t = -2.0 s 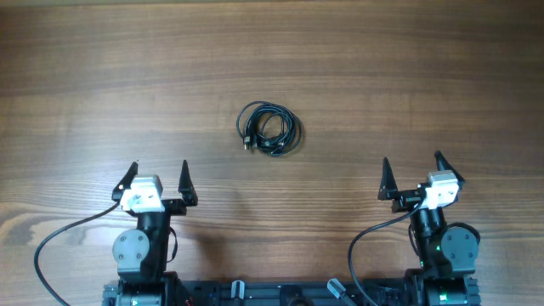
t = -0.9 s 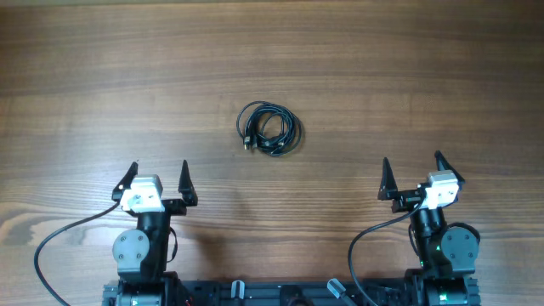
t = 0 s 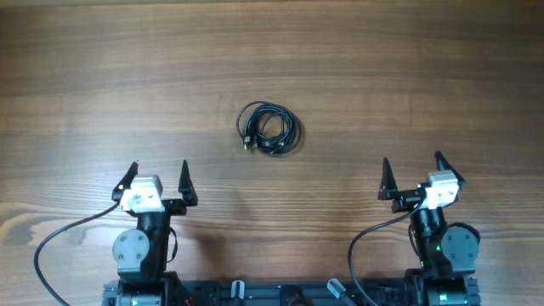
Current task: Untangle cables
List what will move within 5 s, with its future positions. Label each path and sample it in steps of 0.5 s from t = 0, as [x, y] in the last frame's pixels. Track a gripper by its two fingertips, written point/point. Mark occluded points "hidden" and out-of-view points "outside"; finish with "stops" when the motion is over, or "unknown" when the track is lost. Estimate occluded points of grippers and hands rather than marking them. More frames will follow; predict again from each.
robot's left gripper: [137, 163]/[183, 161] [137, 163]/[183, 161] [99, 159]/[164, 161] [41, 150]/[121, 144] [150, 130]/[199, 145] [199, 138]/[224, 114] [215, 123]/[248, 106] [223, 117]/[257, 103] [224, 114]/[257, 100] [224, 114]/[257, 100] [217, 111]/[252, 97]
robot's right gripper: [386, 159]/[434, 153] [386, 159]/[434, 153] [386, 159]/[434, 153] [386, 159]/[434, 153] [386, 159]/[434, 153] [386, 159]/[434, 153] [386, 159]/[434, 153] [380, 160]/[426, 152] [393, 164]/[452, 139] [345, 119]/[366, 66] [333, 98]/[368, 102]

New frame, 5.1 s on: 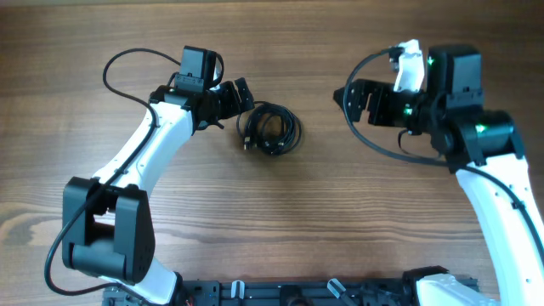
short black cable: [269, 128] [269, 128] [269, 128] [269, 128] [270, 128] [271, 127] [271, 127] [271, 127] [274, 120] [273, 111] [276, 102]
long coiled black cable: [271, 130] [271, 130] [271, 130] [271, 130] [271, 130] [272, 130] [272, 130] [272, 130] [274, 122] [271, 116] [271, 118]
robot's left gripper: [218, 112]/[252, 98] [221, 120]/[256, 109] [236, 127]/[264, 120] [227, 128]/[262, 120] [243, 121]/[247, 120] [236, 122]/[254, 119] [245, 124]/[254, 123] [248, 120]/[254, 119] [253, 121]/[253, 120] [257, 105]/[258, 105] [274, 91]/[274, 91]
robot's right gripper: [337, 93]/[373, 98] [320, 83]/[350, 99] [307, 92]/[335, 105] stops

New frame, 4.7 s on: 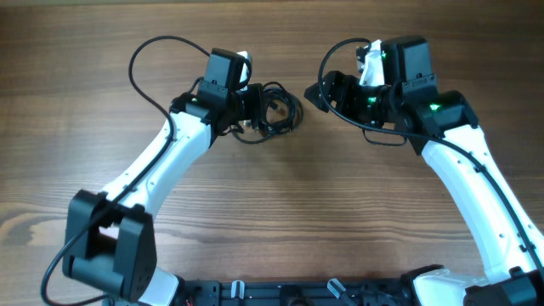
short black cable: [273, 107] [278, 99] [293, 87] [288, 69] [283, 51] [274, 52] [269, 53] [266, 52] [264, 48] [265, 41] [293, 38]
long coiled black cable: [269, 114] [273, 122] [274, 148] [264, 141] [255, 134] [247, 134] [246, 134] [245, 134] [243, 134] [240, 136] [255, 150]
robot's left gripper: [260, 99]/[261, 99] [276, 75]/[276, 75] [277, 49]/[277, 49] [264, 8]/[265, 8] outside outside outside outside [173, 7]/outside [172, 42]/[186, 17] [177, 55]/[197, 29]
robot's right gripper: [307, 93]/[336, 107] [307, 93]/[337, 107] [308, 92]/[338, 107] [308, 92]/[338, 107] [308, 92]/[338, 107] [289, 86]/[319, 88] [262, 76]/[298, 63] [272, 59]/[272, 59] [278, 52]/[278, 52] [288, 36]/[288, 36] outside

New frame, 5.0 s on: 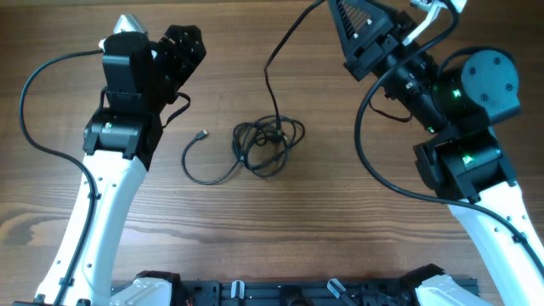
short black cable: [293, 38] [300, 31] [303, 27] [288, 27] [282, 31] [280, 47] [270, 57] [269, 59] [268, 62] [266, 64] [262, 70]
robot's left gripper: [177, 55]/[197, 29] [205, 33]/[226, 17] [215, 38]/[239, 24] [217, 41]/[244, 27] [219, 26]/[252, 25] [248, 10]/[279, 25] [258, 10]/[287, 31] [252, 37]/[278, 53] [255, 42]/[274, 55] [255, 44]/[274, 56] [258, 47]/[271, 55]
robot's right gripper: outside outside outside outside outside [309, 4]/[309, 4] [297, 12]/[297, 13] [279, 30]/[280, 30] [278, 33]/[278, 33] [277, 40]/[277, 40] [270, 44]/[270, 44]

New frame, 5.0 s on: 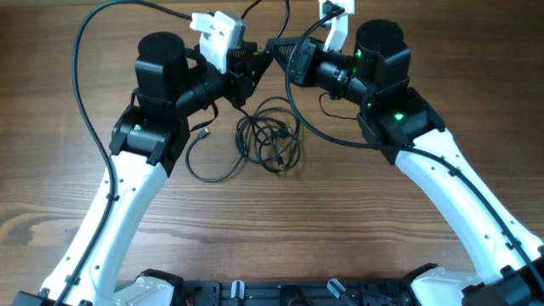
short black cable: [262, 70] [260, 75] [266, 73] [265, 72] [266, 76] [266, 78] [266, 81] [266, 77] [260, 81] [256, 66] [233, 43]
robot's left gripper: [258, 47]/[271, 55] [265, 50]/[265, 51] [274, 52]/[275, 52] [275, 59]/[275, 60] [264, 39]/[286, 60] [269, 45]/[280, 56] [270, 47]/[279, 55] [275, 47]/[275, 47] [276, 23]/[276, 23] outside outside
robot's right gripper: [270, 44]/[270, 44] [268, 38]/[270, 38] [270, 21]/[282, 24] [277, 18]/[279, 18] [278, 21]/[278, 21] [277, 22]/[278, 22] [271, 29]/[271, 29] [271, 26]/[272, 26] [288, 10]/[311, 24] [358, 22]/[377, 54] [357, 32]/[376, 64]

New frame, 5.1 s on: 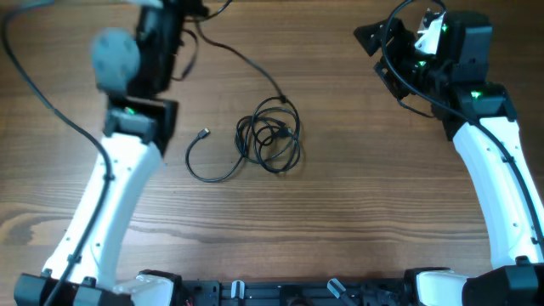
short black cable: [228, 39] [149, 29] [160, 24] [108, 39] [156, 28] [129, 37] [81, 62] [75, 69] [73, 65] [68, 59] [65, 54]
robot's left gripper: outside outside outside outside outside outside [2, 50]/[20, 17] [28, 93]/[50, 62] [16, 116]/[40, 83] [33, 110]/[40, 99] [3, 37]/[4, 36]
robot's right gripper: [357, 33]/[375, 65] [356, 34]/[375, 66] [354, 34]/[374, 66] [354, 35]/[374, 65] [354, 34]/[374, 64] [352, 39]/[373, 69] [351, 39]/[371, 69] [349, 42]/[370, 71] [348, 45]/[370, 73] [346, 47]/[368, 75] [333, 54]/[356, 81]

